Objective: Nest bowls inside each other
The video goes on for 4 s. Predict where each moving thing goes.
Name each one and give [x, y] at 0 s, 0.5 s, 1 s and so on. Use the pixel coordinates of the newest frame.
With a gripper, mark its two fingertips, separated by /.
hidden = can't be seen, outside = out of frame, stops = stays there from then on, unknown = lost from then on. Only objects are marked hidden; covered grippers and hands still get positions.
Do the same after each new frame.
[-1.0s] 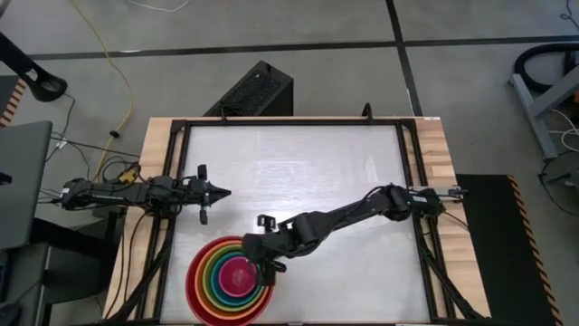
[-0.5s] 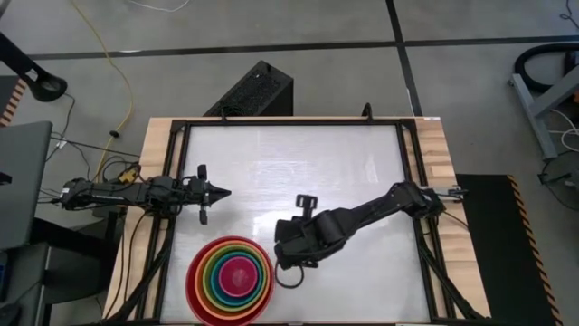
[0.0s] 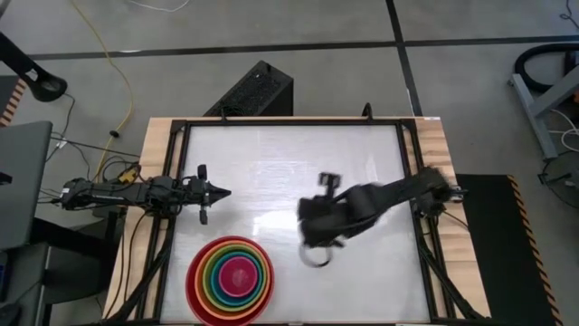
right gripper: [304, 220]/[304, 224] [340, 193]/[340, 196] [348, 193]/[348, 195] [356, 192]/[356, 195] [361, 191]/[361, 194] stops

